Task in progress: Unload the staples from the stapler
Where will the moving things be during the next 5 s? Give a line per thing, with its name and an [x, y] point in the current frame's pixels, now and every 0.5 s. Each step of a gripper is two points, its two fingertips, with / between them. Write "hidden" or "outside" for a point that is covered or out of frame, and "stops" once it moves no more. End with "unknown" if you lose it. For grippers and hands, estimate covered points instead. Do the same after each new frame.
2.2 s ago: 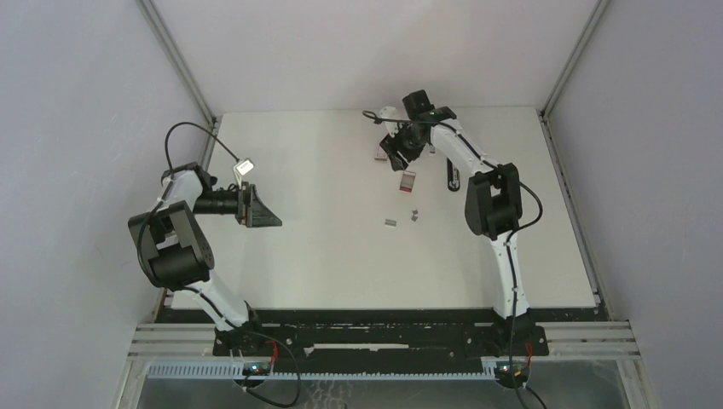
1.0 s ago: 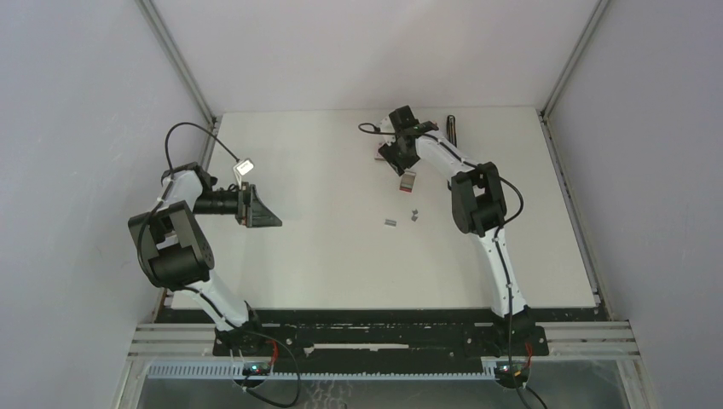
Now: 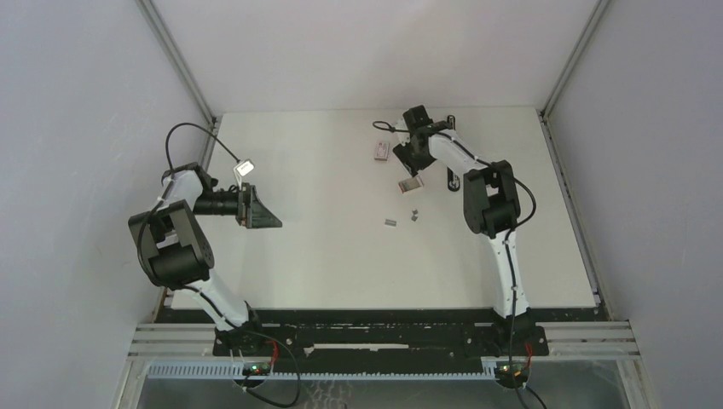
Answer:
robot's right gripper: [415, 174]/[427, 165] [397, 195]/[405, 181] [393, 219]/[397, 208] [391, 223]/[394, 213] [390, 223]/[393, 216] [388, 223]/[391, 215] [389, 214]/[393, 207] [390, 218]/[393, 212] [390, 218]/[392, 215] stops

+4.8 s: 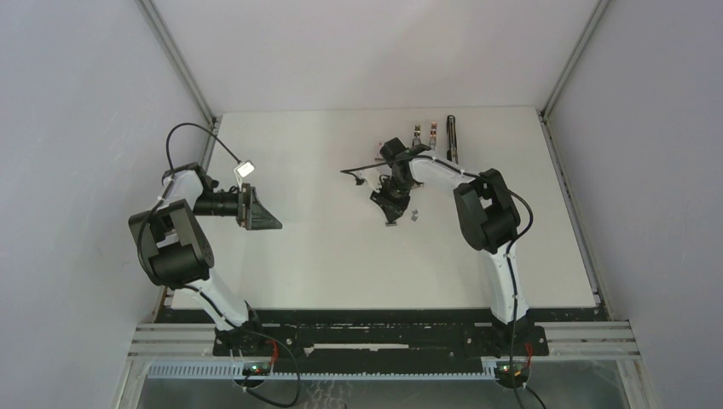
long silver staple strip: [391, 224] [391, 226] [391, 228] [391, 228] [392, 227] [392, 226] [393, 218] [396, 198] [408, 178] stops
robot's right gripper: [390, 222]/[391, 218] [390, 223]/[391, 219] [389, 227]/[390, 221] [390, 227]/[391, 221] [392, 228]/[393, 222] [392, 225]/[392, 224] [393, 218]/[393, 217] [399, 197]/[399, 197] [409, 176]/[410, 176] stops

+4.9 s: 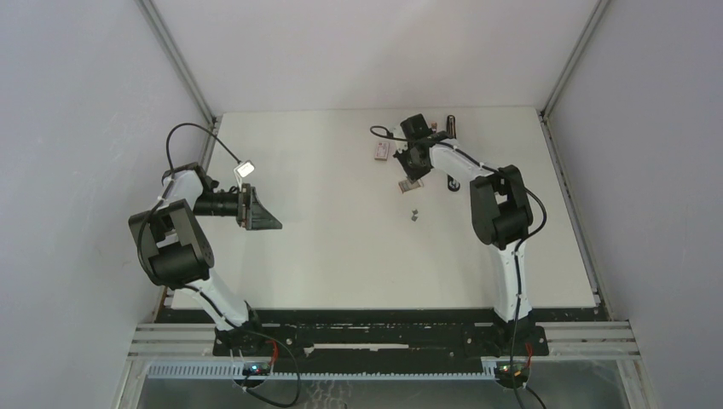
robot's right gripper: [413, 179]/[413, 179] [414, 181]/[415, 181] [415, 184]/[415, 184] [413, 185]/[414, 185] [412, 186]/[415, 184] [409, 180]/[416, 176] [402, 182]/[415, 176] [401, 185]/[414, 179] stops

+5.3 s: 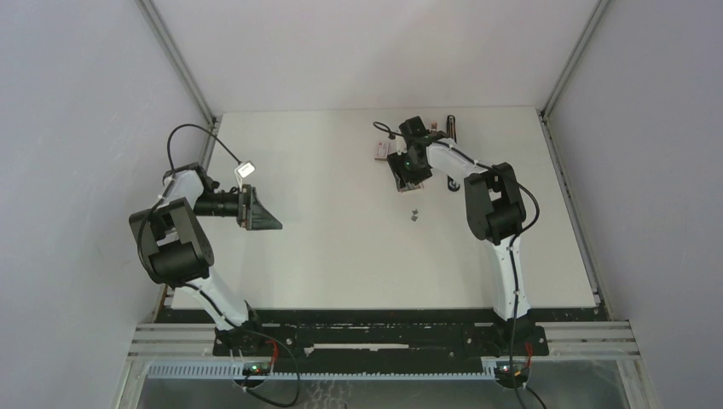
robot's right gripper: [400, 189]/[414, 184] [401, 190]/[413, 185] [402, 190]/[412, 186] [401, 191]/[412, 186] [399, 188]/[412, 183] [410, 194]/[422, 188] [414, 206]/[425, 201] [415, 209]/[423, 206] [417, 209]/[421, 207] [418, 209]/[419, 209] [416, 192]/[417, 192]

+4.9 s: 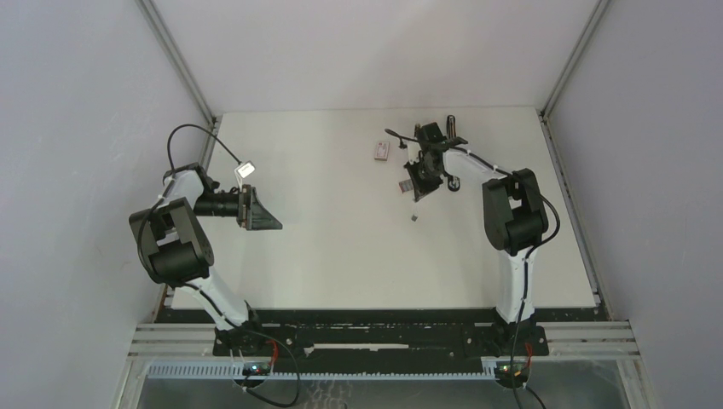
small staple piece: [416, 201] [415, 186] [414, 179] [413, 180] [413, 182] [413, 182] [412, 182] hidden hidden hidden hidden
robot's right gripper: [417, 198]/[417, 198] [413, 172]/[413, 172] [414, 178]/[415, 178] [413, 182]/[413, 182] [412, 181]/[413, 181] [410, 180]/[411, 179] [409, 180]/[412, 179] [412, 174]/[418, 171] [417, 205]/[426, 198] [414, 217]/[422, 209] [414, 219]/[423, 211]

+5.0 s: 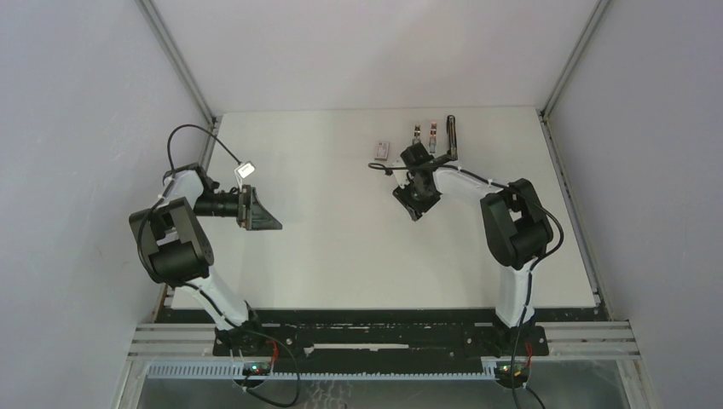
small staple piece: [415, 218] [415, 218] [415, 218] [418, 216] [418, 216] [418, 216] [418, 215] [419, 213] [416, 200] [413, 176] [416, 181]
robot's right gripper: [414, 219]/[423, 211] [415, 222]/[423, 214] [418, 220]/[426, 213] [423, 217]/[432, 210] [422, 217]/[429, 211] [419, 213]/[425, 208] [419, 213]/[422, 211] [420, 213]/[420, 212] [417, 194]/[417, 193] [413, 176]/[413, 176] [415, 179]/[416, 179]

